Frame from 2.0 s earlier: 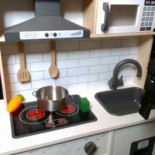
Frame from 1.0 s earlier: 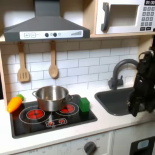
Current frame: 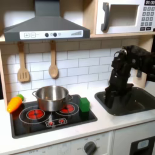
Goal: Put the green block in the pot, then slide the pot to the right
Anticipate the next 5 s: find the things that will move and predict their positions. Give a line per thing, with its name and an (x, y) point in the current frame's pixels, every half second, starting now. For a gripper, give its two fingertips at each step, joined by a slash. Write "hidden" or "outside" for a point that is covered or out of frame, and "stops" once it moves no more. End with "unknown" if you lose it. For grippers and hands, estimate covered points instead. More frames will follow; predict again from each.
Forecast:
green block: (84, 105) (84, 105) (84, 105) (84, 105) (84, 105) (84, 105) (84, 105) (85, 105) (86, 105) (88, 102) (87, 92)
gripper: (109, 107)/(121, 103) (100, 102)/(112, 99) (92, 98)/(104, 95) (85, 96)/(96, 94) (79, 99)/(90, 97) (78, 102)/(89, 100) (78, 107)/(89, 105) (79, 108)/(88, 106) (81, 107)/(87, 106) (83, 105)/(88, 103) (84, 92)/(90, 91)

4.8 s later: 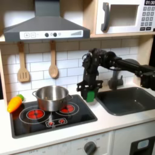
green block: (90, 95) (82, 88) (75, 80) (66, 80) (57, 83) (55, 85) (49, 100) (48, 101) (48, 101) (51, 101) (58, 102)
steel pot: (52, 98) (52, 98) (52, 98) (52, 98) (52, 98) (52, 98) (52, 98) (52, 98) (52, 98) (55, 99) (62, 99)
gripper: (84, 97)/(90, 96) (81, 84)/(86, 84) (69, 78)/(75, 78) (59, 81)/(65, 81) (51, 83)/(57, 83) (48, 85)/(54, 85) (46, 86)/(56, 86) (46, 86)/(57, 86) (47, 90)/(58, 90) (51, 94)/(63, 94) (60, 96)/(71, 95)

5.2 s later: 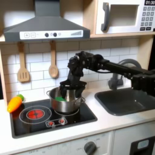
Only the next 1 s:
green block: (61, 102) (67, 103) (70, 103)
steel pot: (65, 99) (72, 100) (75, 100)
gripper: (63, 96)/(75, 95) (70, 96)/(81, 96) (72, 97)/(83, 96)

